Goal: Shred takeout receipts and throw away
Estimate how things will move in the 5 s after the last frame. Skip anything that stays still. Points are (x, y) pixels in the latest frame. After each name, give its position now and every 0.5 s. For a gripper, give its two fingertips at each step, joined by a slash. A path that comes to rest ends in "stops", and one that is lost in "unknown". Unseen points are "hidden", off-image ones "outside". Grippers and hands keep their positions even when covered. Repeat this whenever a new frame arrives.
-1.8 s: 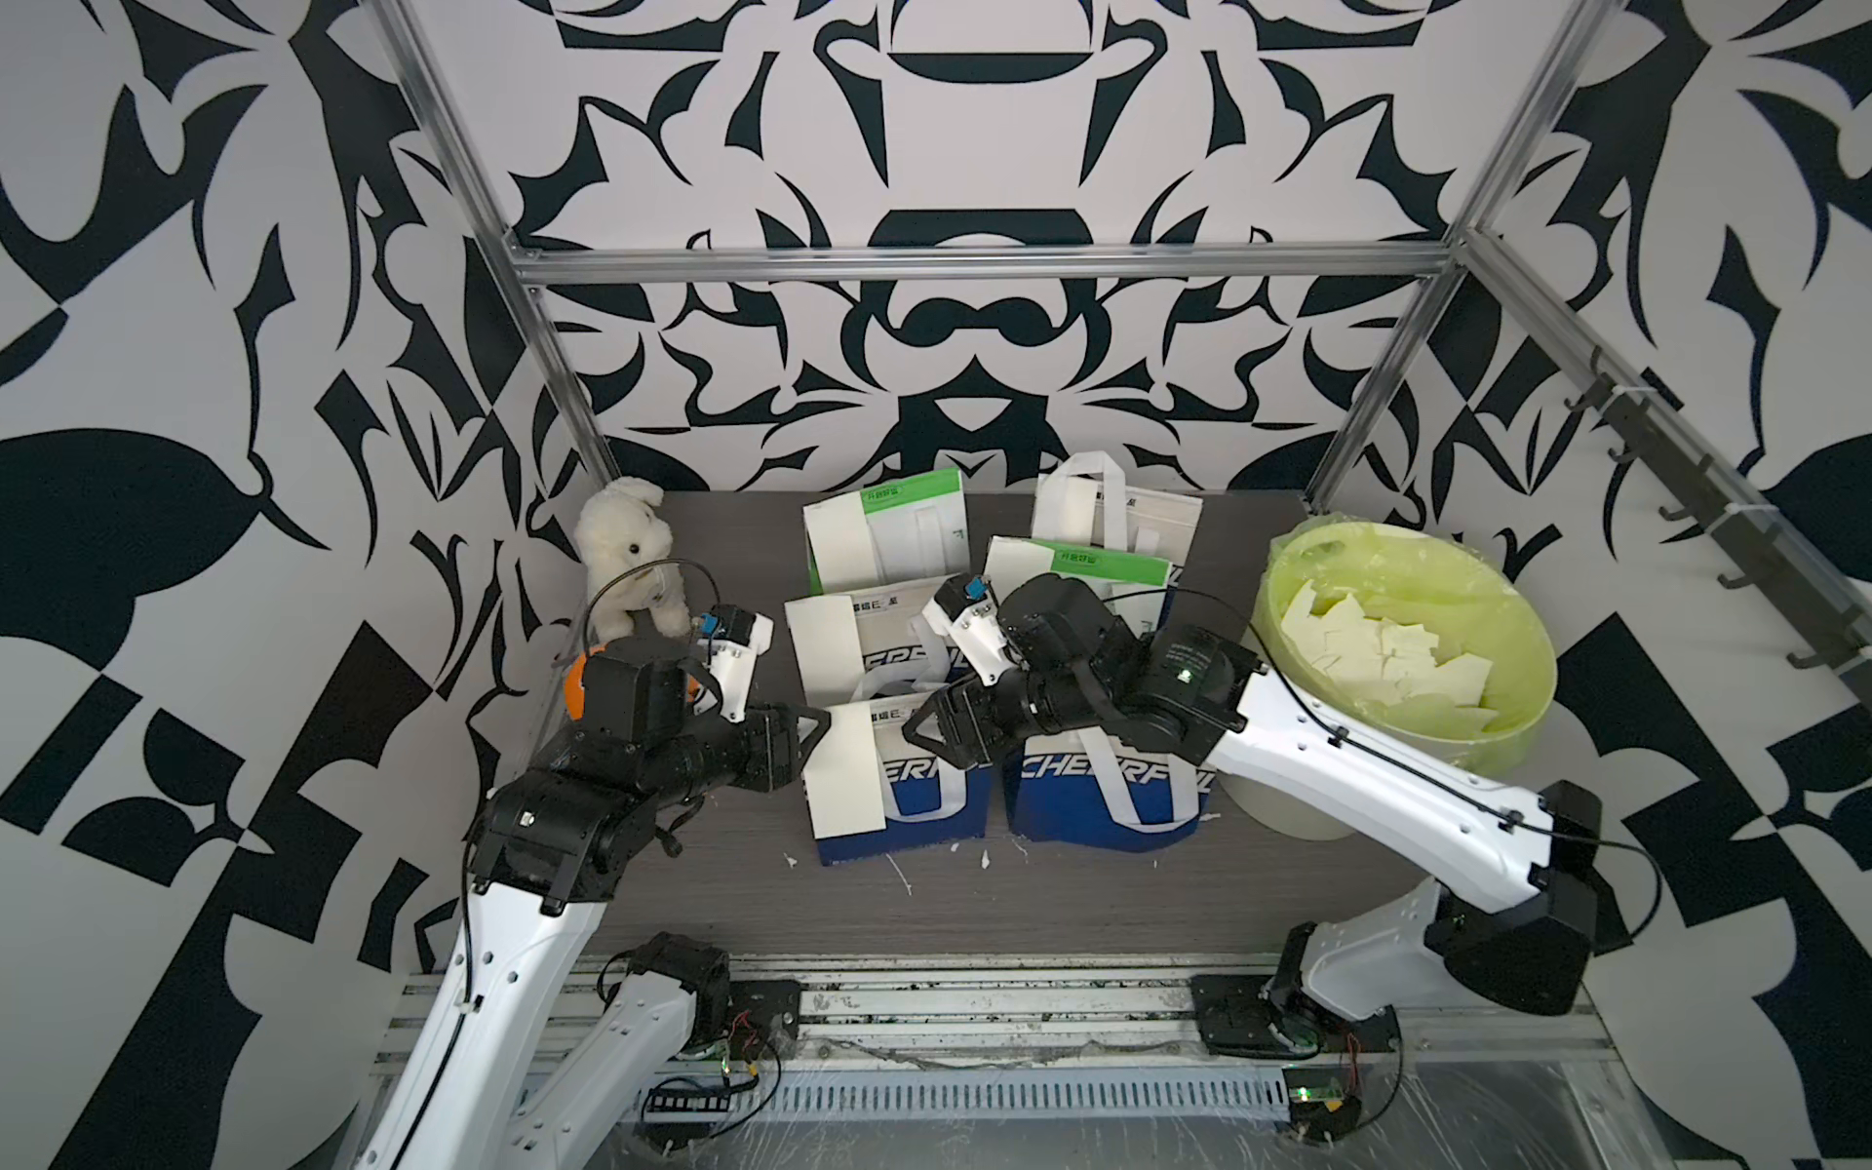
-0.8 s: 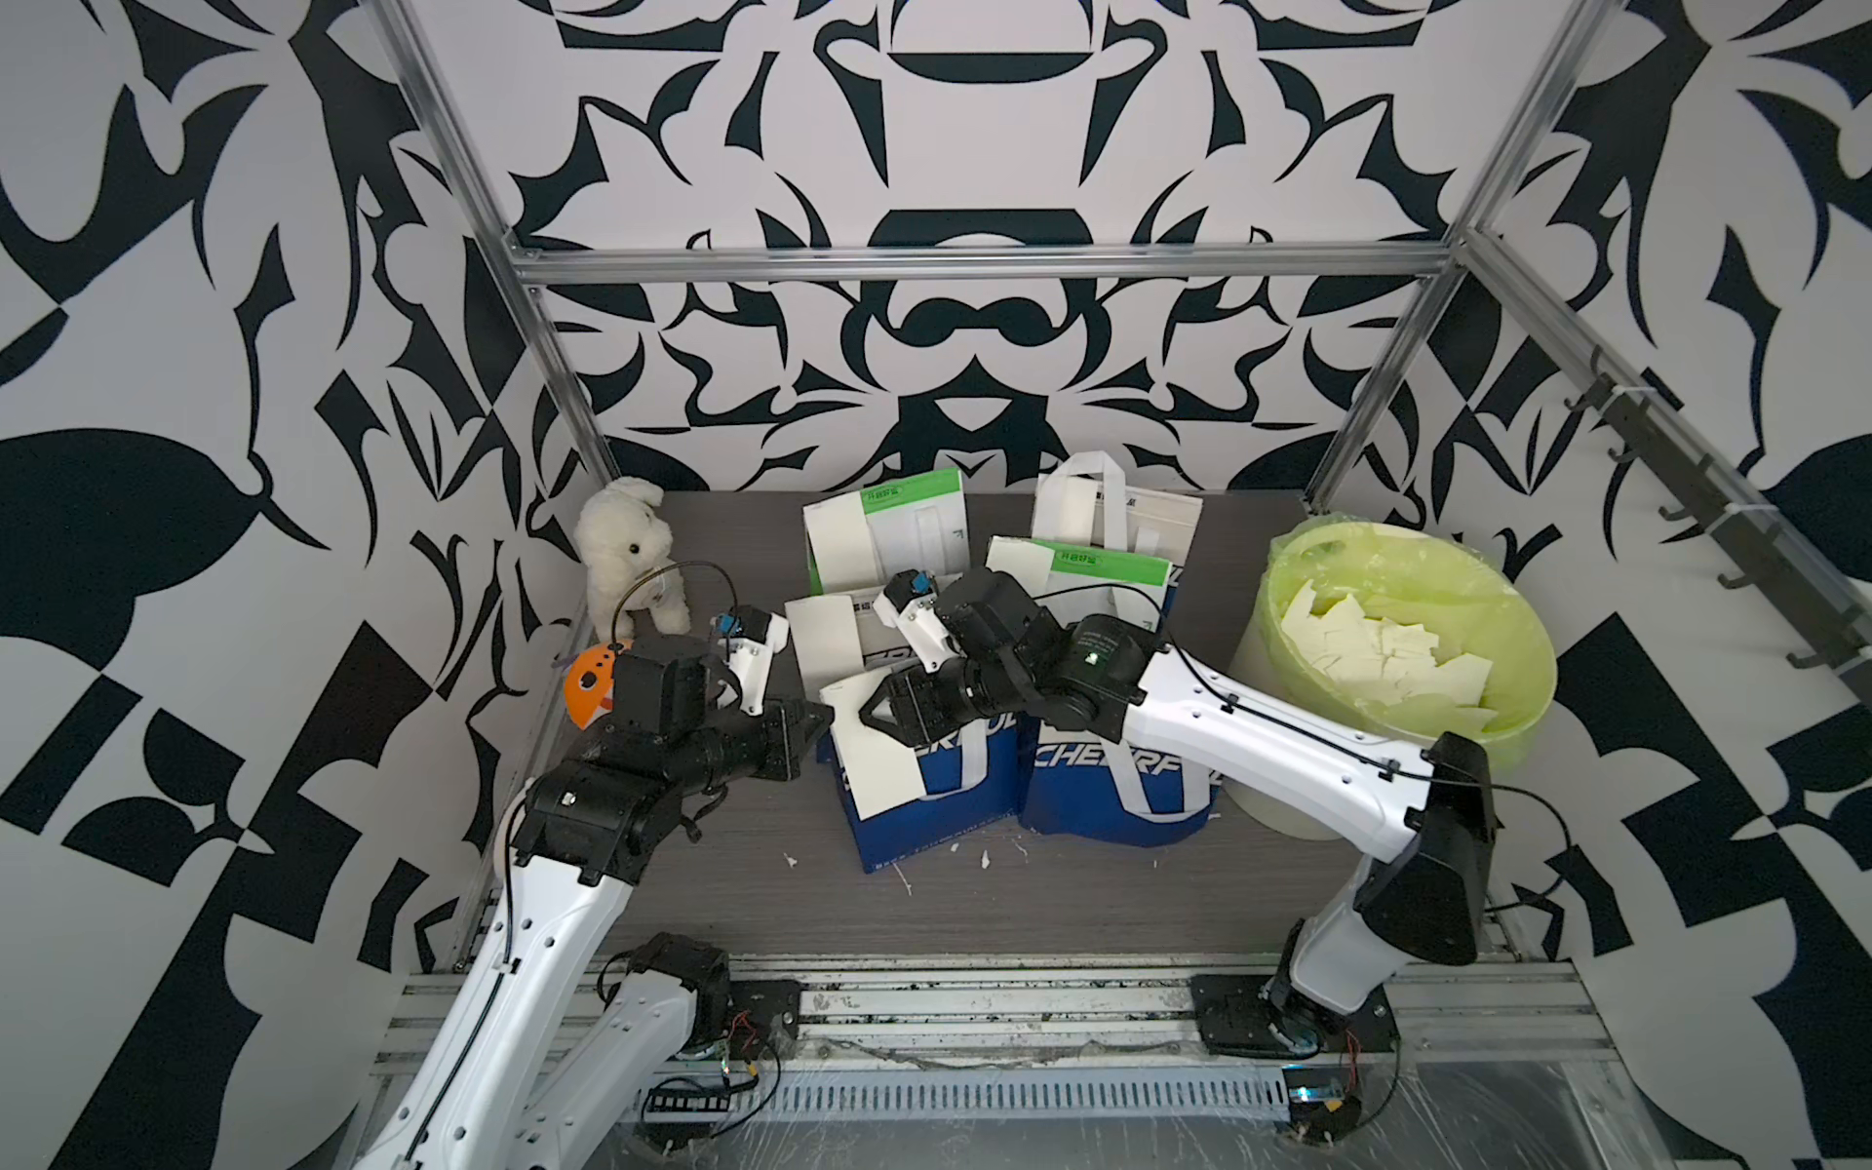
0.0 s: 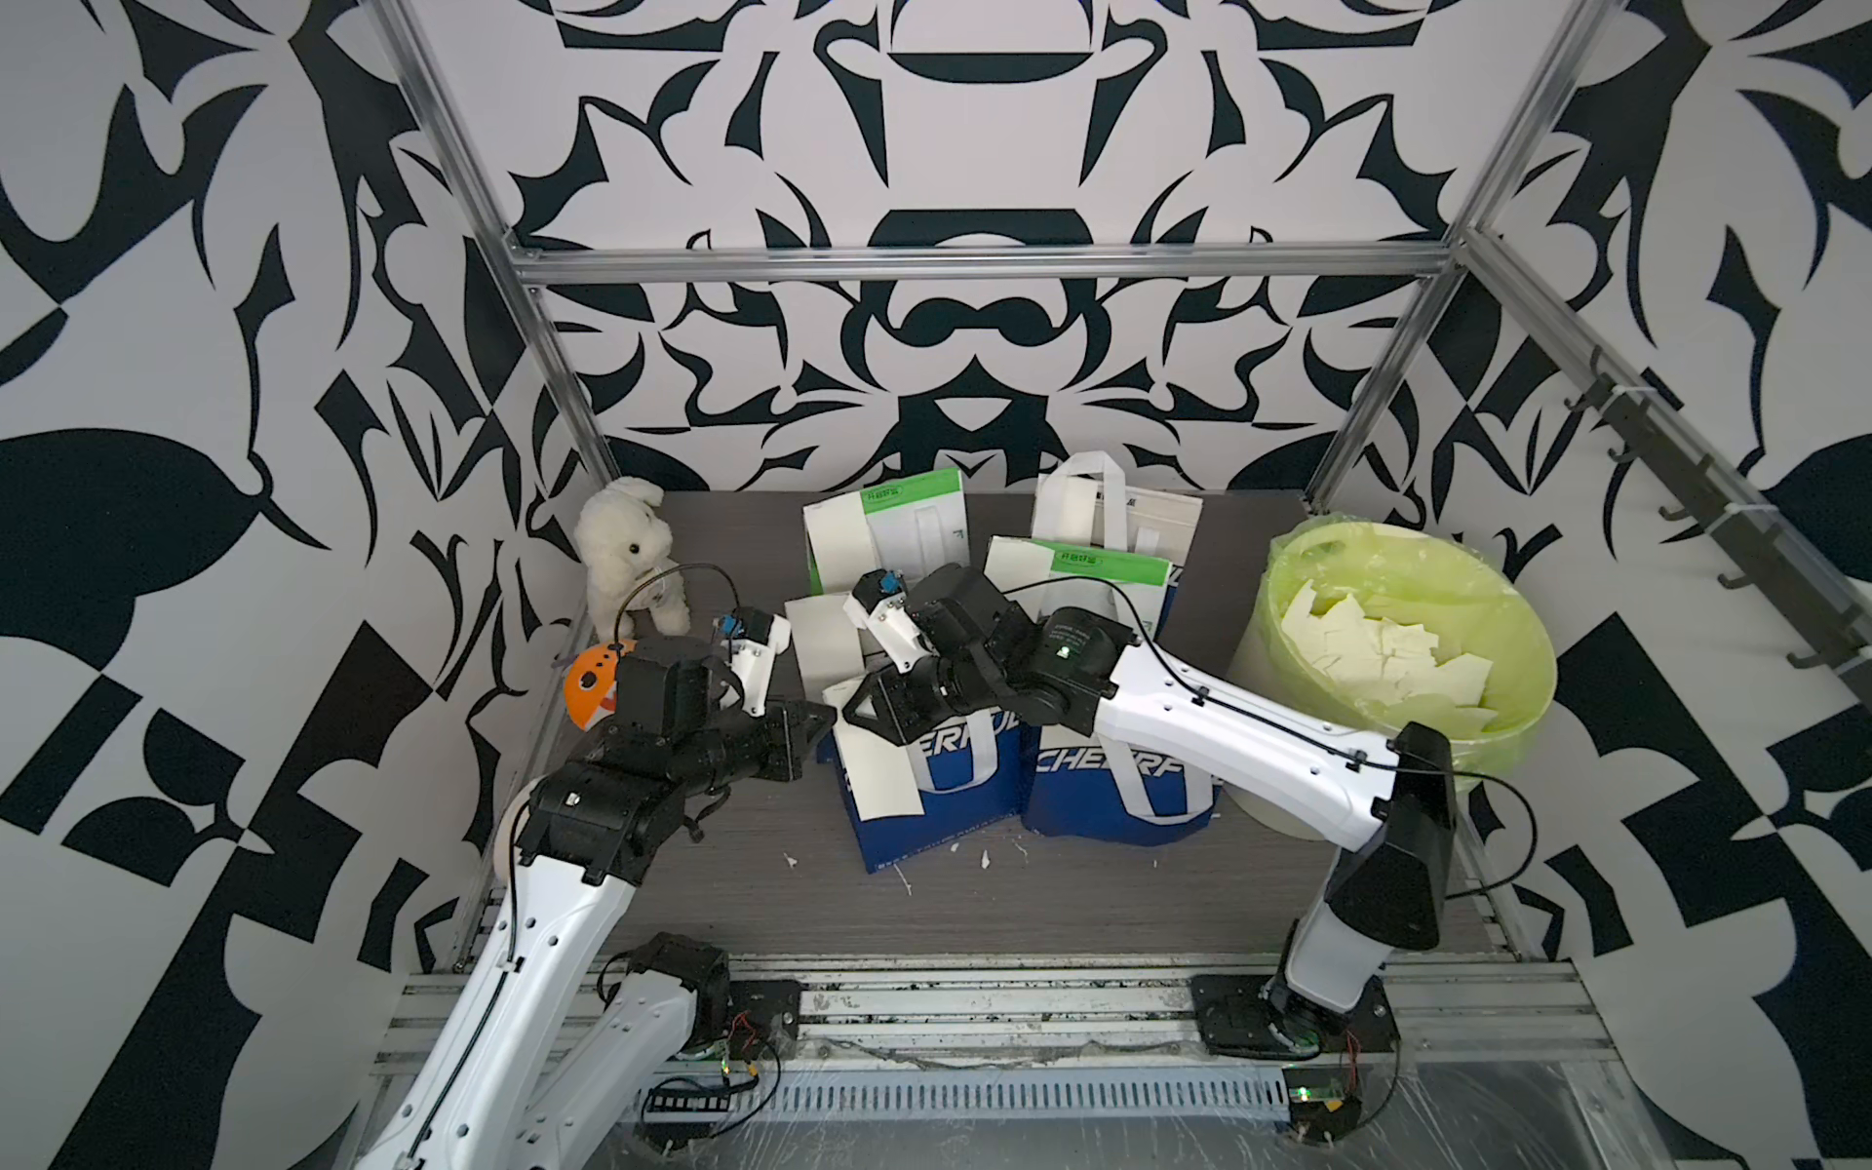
first white paper receipt: (875, 749) (872, 749) (881, 760) (882, 760) (880, 753) (972, 759) (1010, 776) (1017, 787) stops
robot's left gripper: (835, 715)/(836, 715) (791, 708)/(842, 715) (809, 729)/(853, 747) (844, 722)/(866, 731) (845, 712)/(867, 720) (812, 691)/(871, 734) (926, 697)/(950, 747) (998, 713)/(1013, 745) (998, 720)/(1008, 746) (993, 733)/(997, 741) (993, 738)/(993, 739)
robot's right gripper: (844, 709)/(856, 703) (848, 706)/(848, 706) (854, 703)/(854, 703) (847, 712)/(847, 712) (842, 706)/(842, 706) (942, 716)/(942, 715) (991, 741)/(991, 741) (987, 750)/(987, 750) (986, 749)/(986, 749) (986, 750)/(986, 750) (980, 766)/(996, 735)

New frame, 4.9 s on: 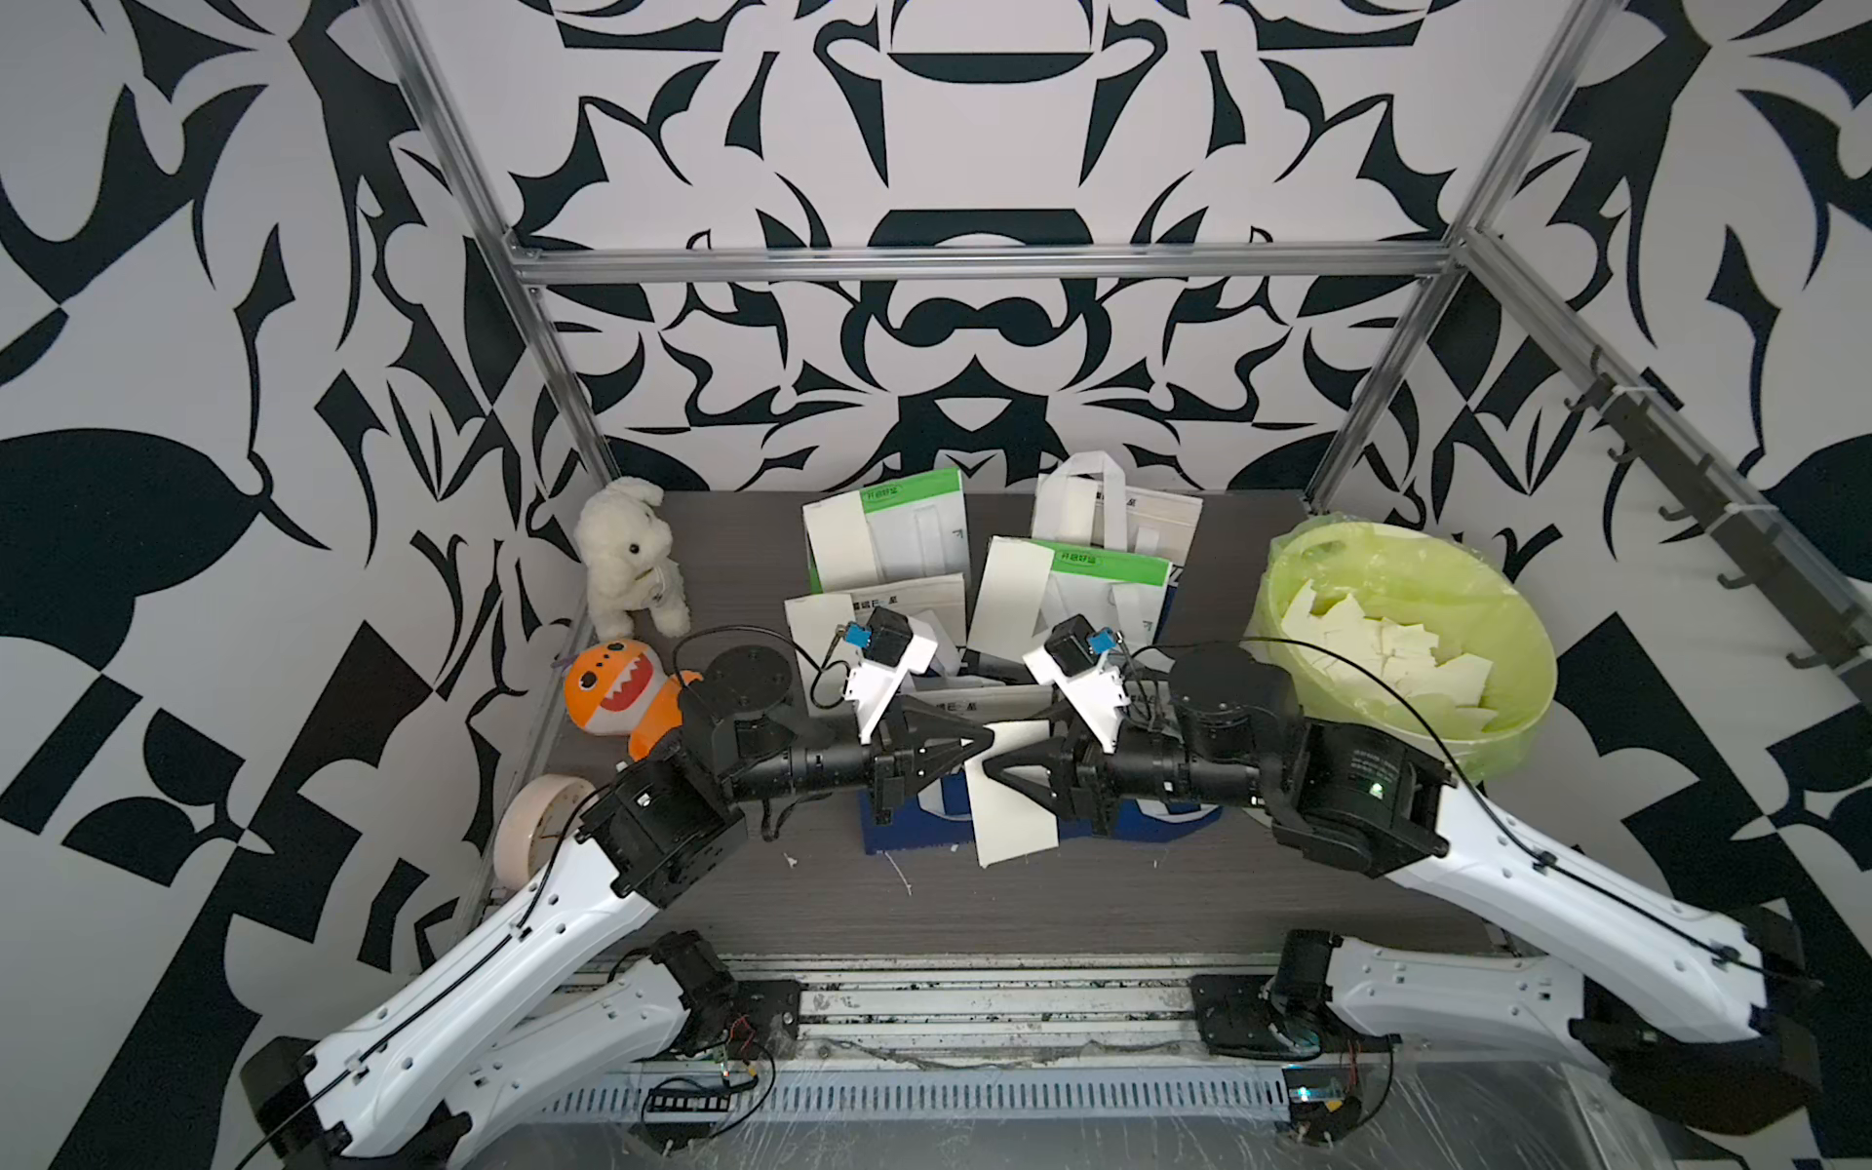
first white paper receipt: (1009, 793) (1004, 794) (1000, 797) (997, 800) (997, 796) (989, 788) (980, 781) (957, 776) (935, 770) (944, 762) (961, 754)
robot's left gripper: (993, 737)/(994, 737) (992, 741)/(993, 742) (988, 729)/(998, 748) (996, 735)/(997, 736) (996, 734)/(996, 735) (995, 731)/(995, 731) (977, 725)/(977, 726) (971, 732)/(971, 733) (912, 726)/(912, 727) (933, 704)/(933, 705) (962, 709)/(962, 709)
robot's right gripper: (978, 763)/(992, 737) (1004, 747)/(1010, 734) (994, 741)/(994, 741) (993, 740)/(993, 740) (998, 736)/(1002, 729) (989, 730)/(989, 730) (976, 716)/(976, 716) (1005, 679)/(1005, 679) (1069, 651)/(1069, 651) (1307, 528)/(1307, 528) (1299, 606)/(1402, 617)

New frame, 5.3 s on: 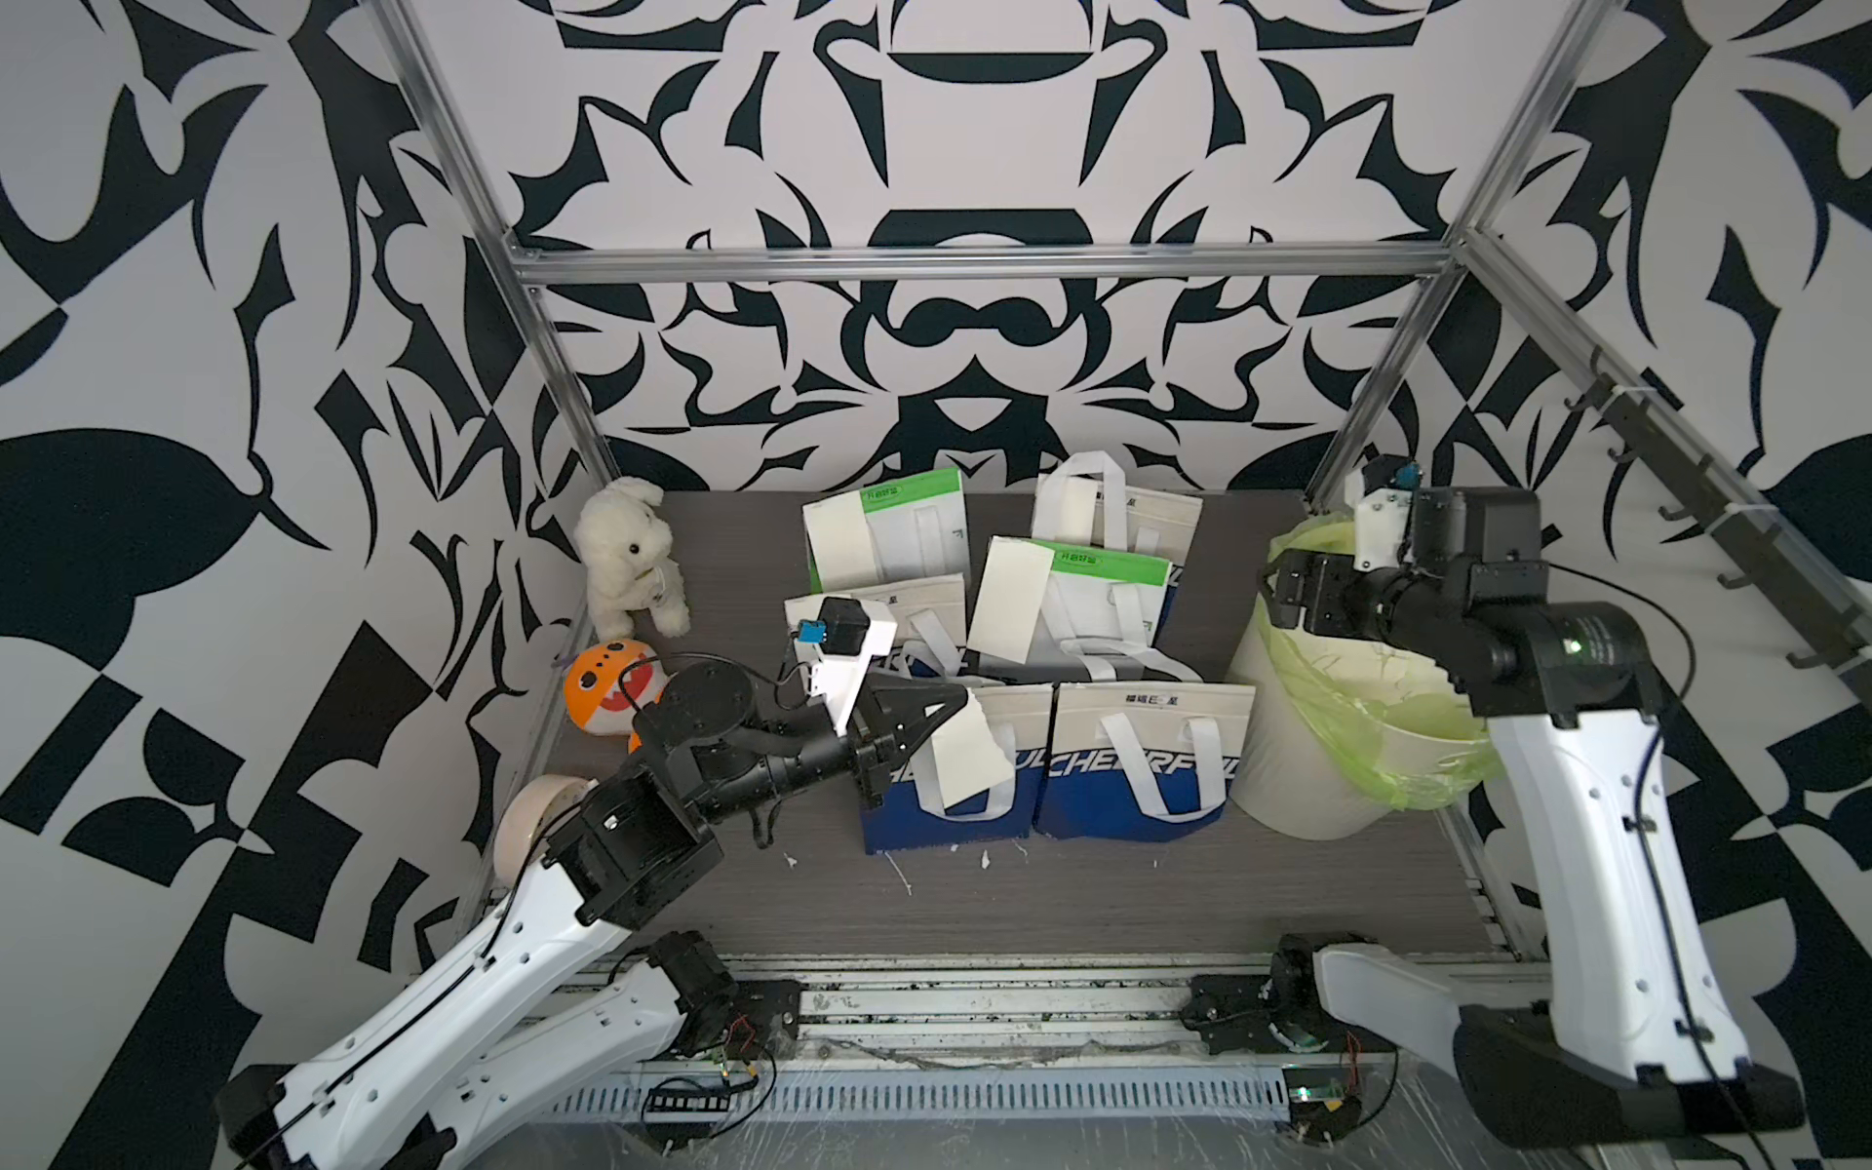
first white paper receipt: (971, 749) (1009, 699) (1014, 682) (1019, 679) (1037, 687) (1053, 727) (1054, 744) (1057, 746) (1057, 746) (1046, 745) (1028, 739)
robot's left gripper: (968, 694)/(968, 694) (986, 644)/(986, 644) (977, 622)/(978, 623) (968, 611)/(981, 631) (945, 619)/(992, 720) (1022, 678)/(1036, 734) (1030, 668)/(1045, 737) (1043, 696)/(1049, 732) (1048, 718)/(1048, 719) stops
robot's right gripper: (1255, 580)/(1334, 590) (1133, 609)/(1148, 589) (1036, 683)/(1043, 652) (1019, 666)/(1019, 666) (1055, 693)/(1055, 693) (1057, 725)/(1057, 725) (1056, 743)/(1056, 743) (1055, 741)/(1055, 740) (1054, 733)/(1054, 732) (1042, 726)/(1046, 713) (1042, 714)/(1042, 714)

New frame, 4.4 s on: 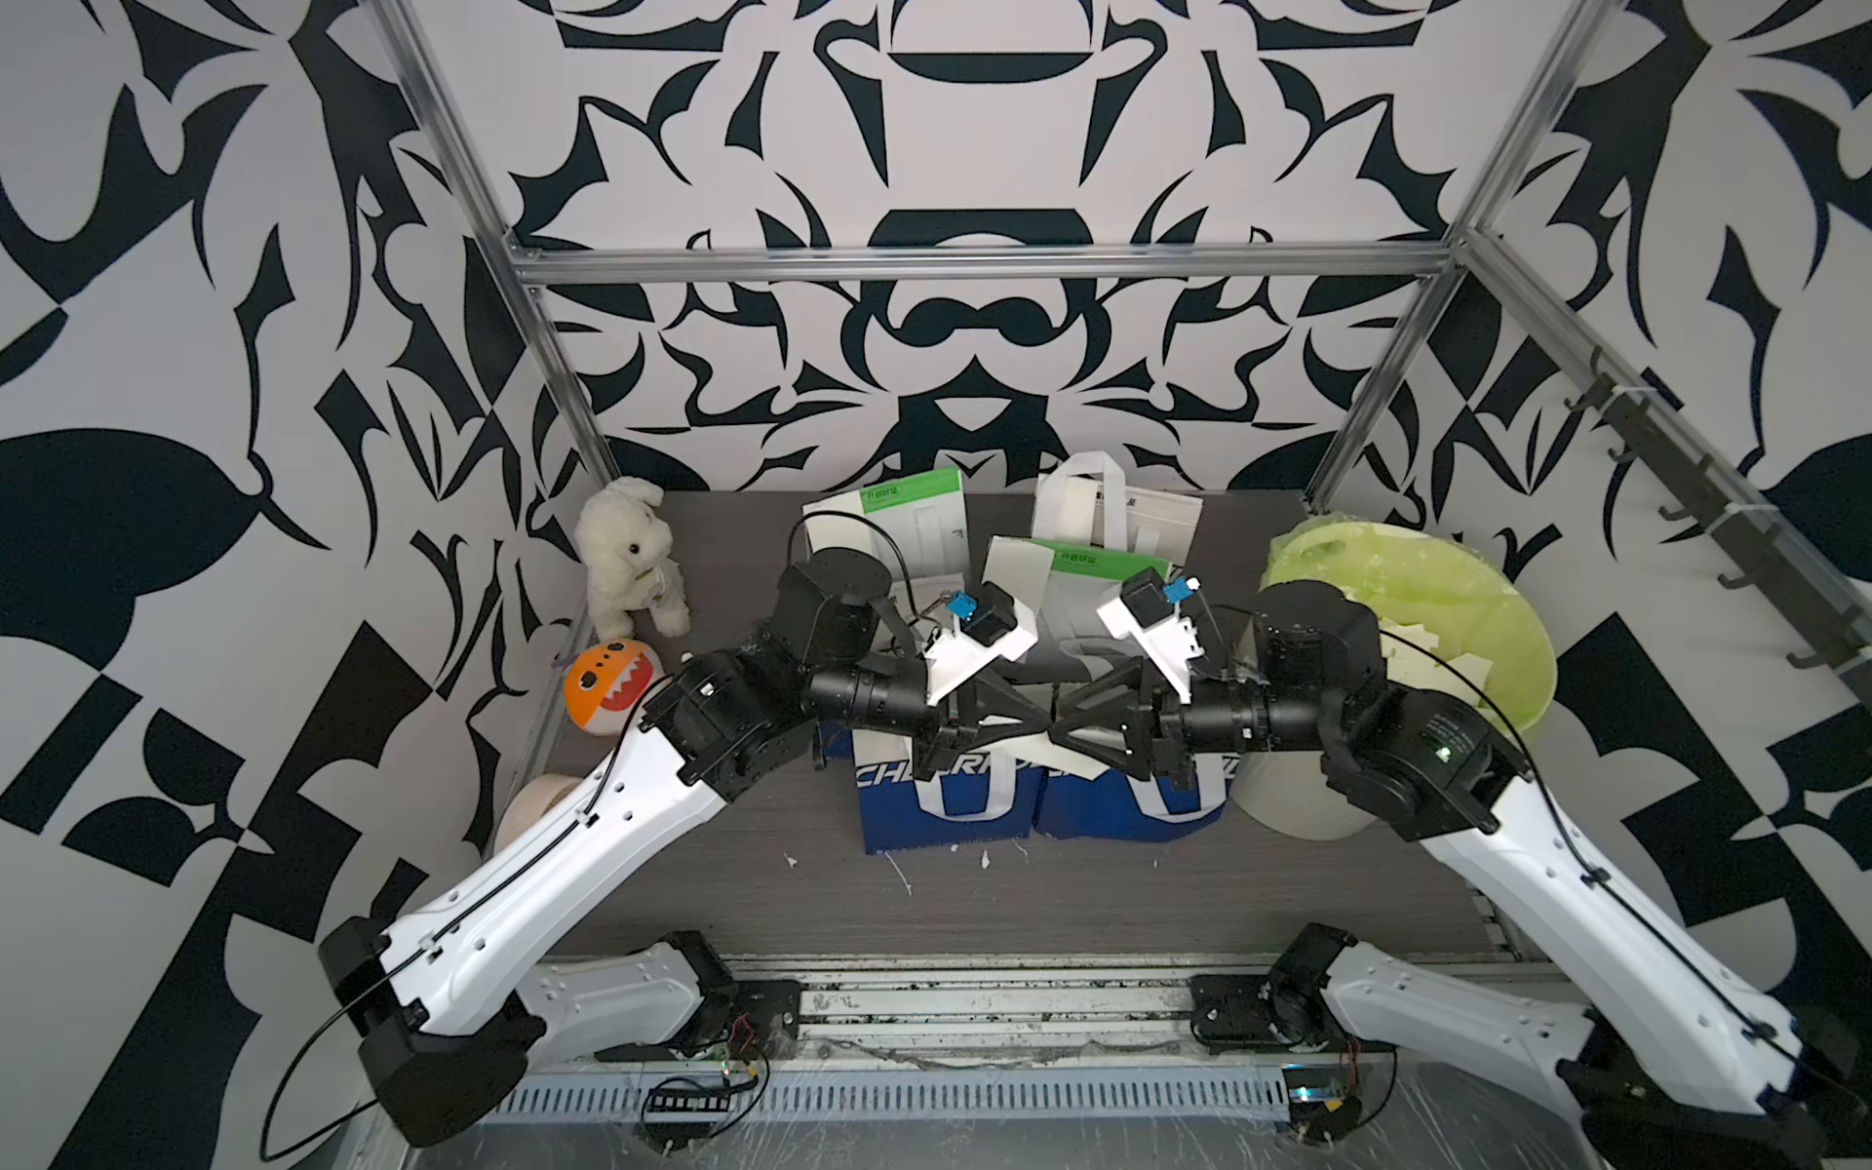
first white paper receipt: (1050, 746) (1031, 740) (1013, 734) (994, 728) (1003, 721) (1029, 707) (1057, 696) (1068, 696) (1073, 696) (1132, 626) (1258, 585)
robot's left gripper: (1048, 724)/(1048, 725) (1046, 712)/(1046, 713) (1038, 713)/(1038, 714) (983, 711)/(984, 712) (1001, 696)/(1002, 697) (1023, 680)/(1024, 680) (1065, 668)/(1065, 669) (1079, 667)/(1080, 667) (1081, 666)/(1081, 667) (968, 594)/(1033, 652) (819, 621)/(905, 669)
robot's right gripper: (1043, 730)/(1049, 711) (1040, 719)/(1041, 719) (1045, 679)/(1045, 679) (1151, 590)/(1152, 590) (1351, 588)/(1353, 588) (1273, 601)/(1367, 605) (1157, 638)/(1179, 620) (1086, 704)/(1095, 679) (1066, 692)/(1067, 691) (1126, 644)/(1126, 644) (1366, 623)/(1366, 623)

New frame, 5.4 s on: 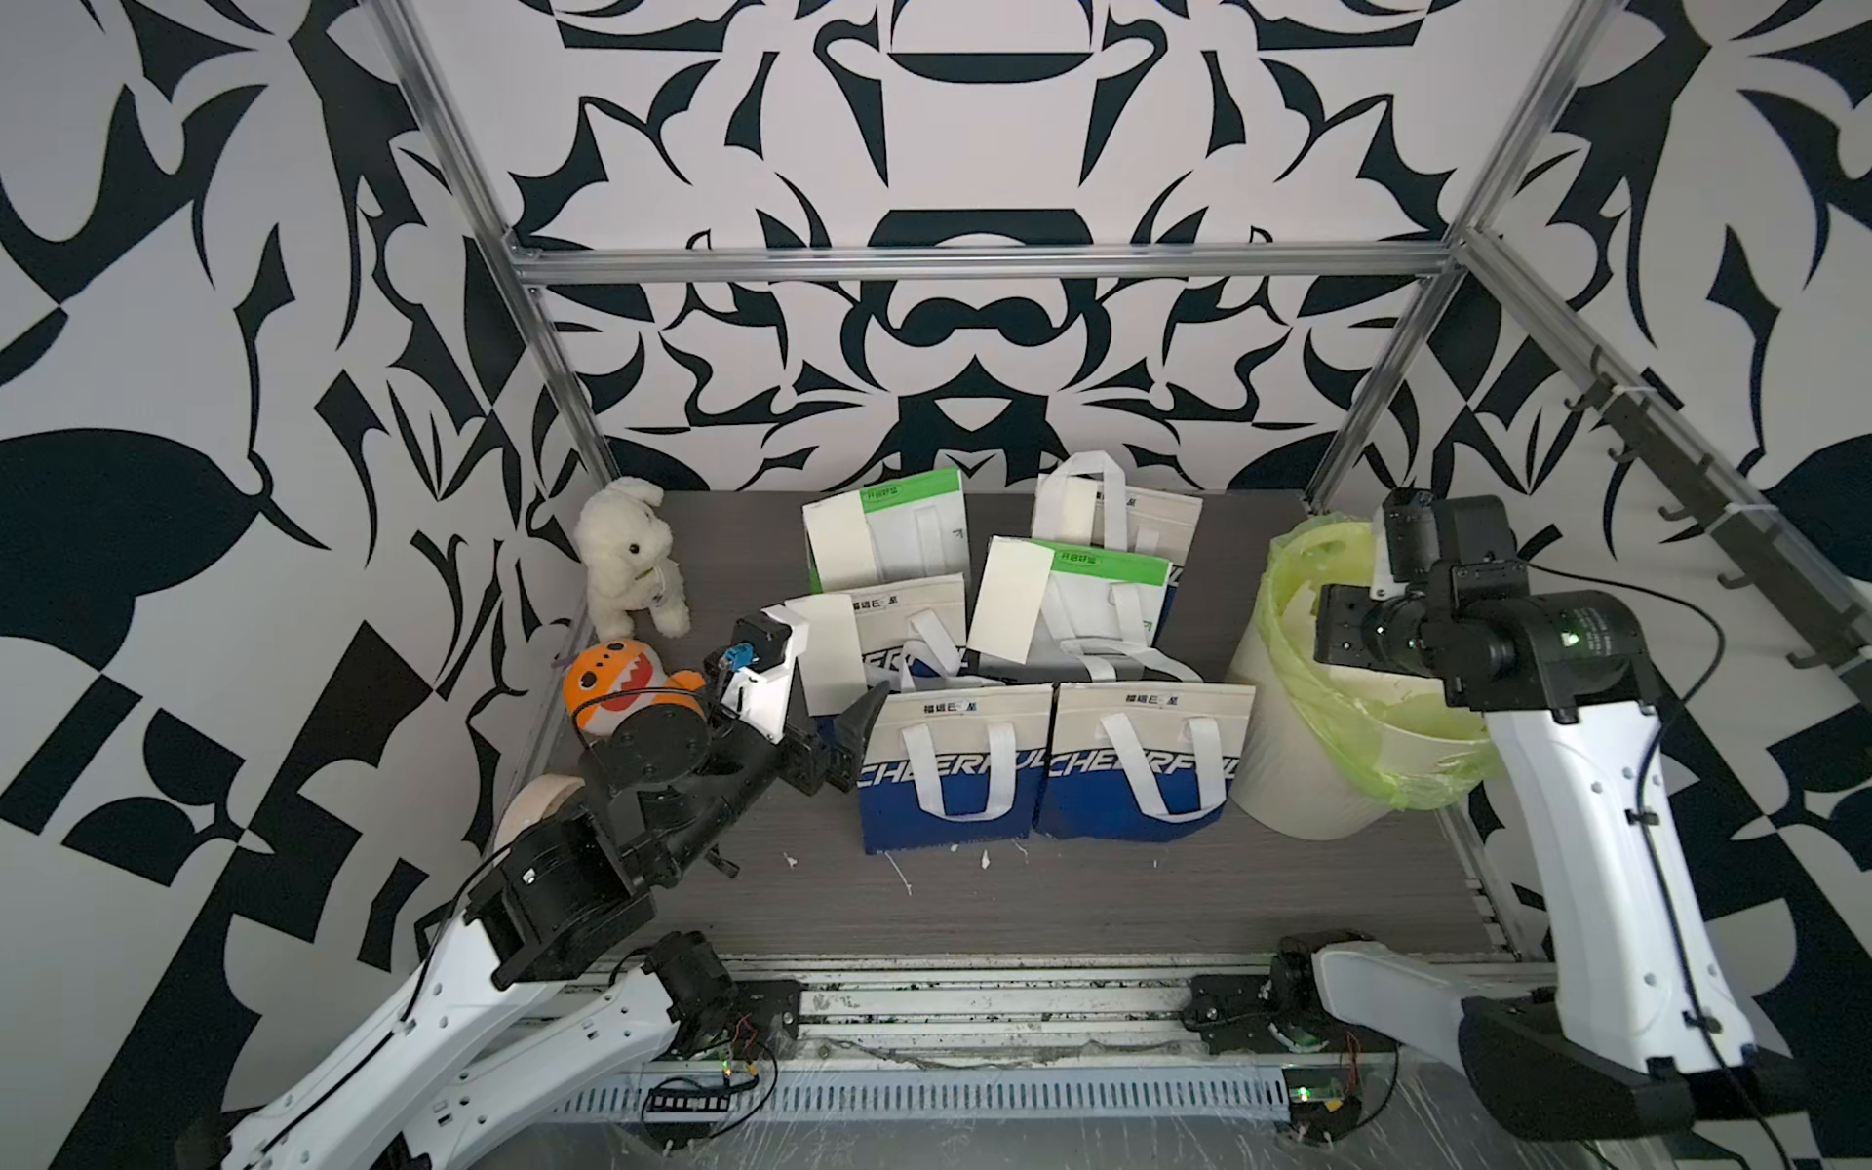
second white paper receipt: (825, 649) (825, 649) (825, 649) (825, 649) (826, 649) (825, 645) (815, 635) (802, 629) (789, 622) (803, 616) (888, 628)
robot's left gripper: (803, 638)/(890, 686) (762, 633)/(856, 675) (711, 581)/(790, 597) (759, 605)/(810, 616) (766, 588)/(803, 595) (780, 592)/(804, 594) (787, 616)/(807, 615) (726, 613)/(771, 606) (757, 621)/(787, 611) (783, 638)/(816, 632) (713, 626)/(782, 623)
robot's right gripper: (1316, 628)/(1384, 638) (1268, 604)/(1350, 614) (1182, 523)/(1219, 527) (984, 563)/(1015, 562) (874, 582)/(904, 575) (830, 611)/(855, 604) (808, 598)/(820, 595) (802, 583)/(802, 583) (796, 571)/(797, 571) (774, 573)/(774, 573) (876, 576)/(876, 576)

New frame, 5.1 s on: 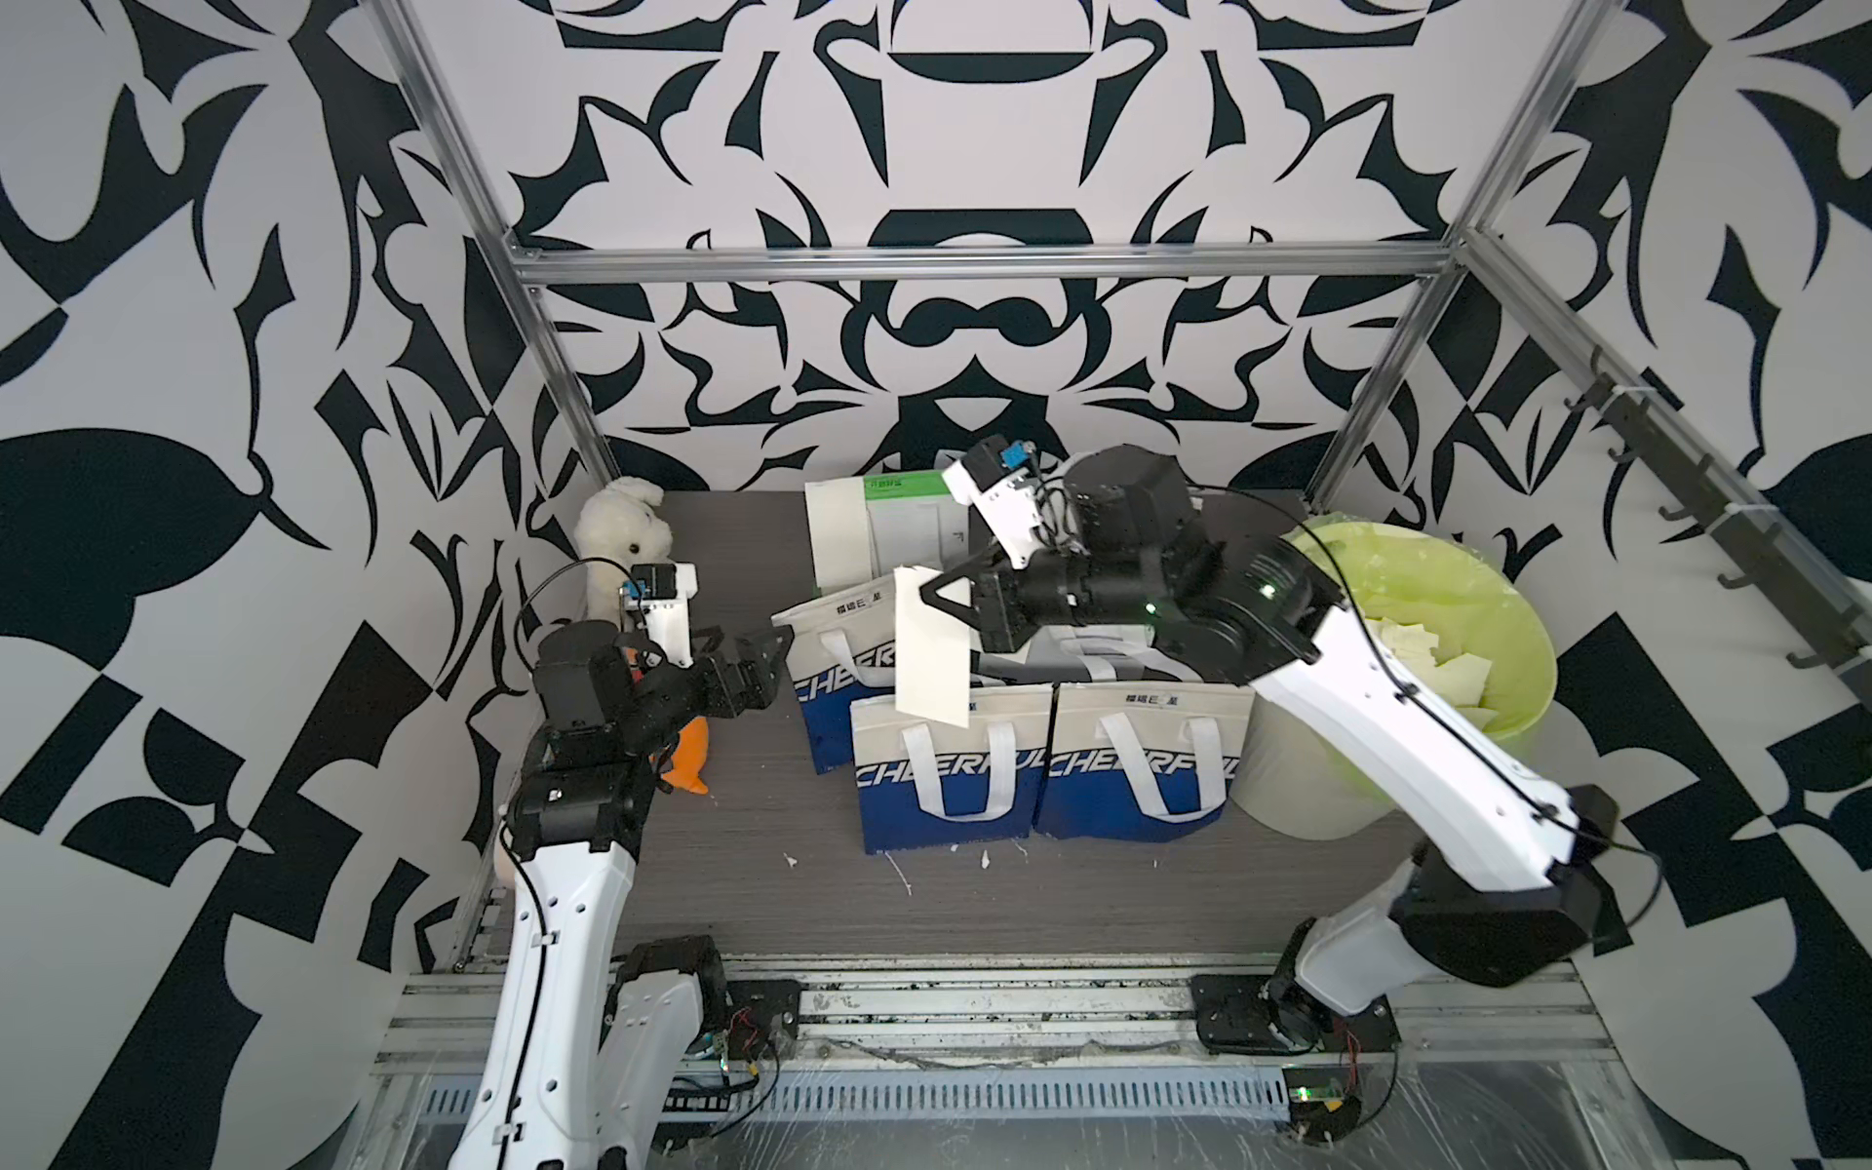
second white paper receipt: (933, 646) (1023, 718) (1075, 766) (1071, 766) (1065, 760) (1079, 775) (1071, 770) stops
robot's left gripper: (724, 630)/(792, 631) (821, 583)/(863, 606) (1019, 676)/(1047, 708) (1050, 690)/(1066, 717) (1055, 696)/(1062, 711) (1064, 704)/(1064, 704) (1060, 705)/(1060, 705) (1060, 705)/(1061, 705) (1055, 683)/(1072, 708) stops
robot's right gripper: (921, 593)/(922, 593) (1060, 699)/(1060, 699) (1075, 721)/(1075, 721) (1065, 720)/(1066, 720) (1058, 717)/(1058, 717) (1053, 724)/(1068, 701) (1081, 720)/(1090, 706) (1073, 711)/(1074, 710) stops

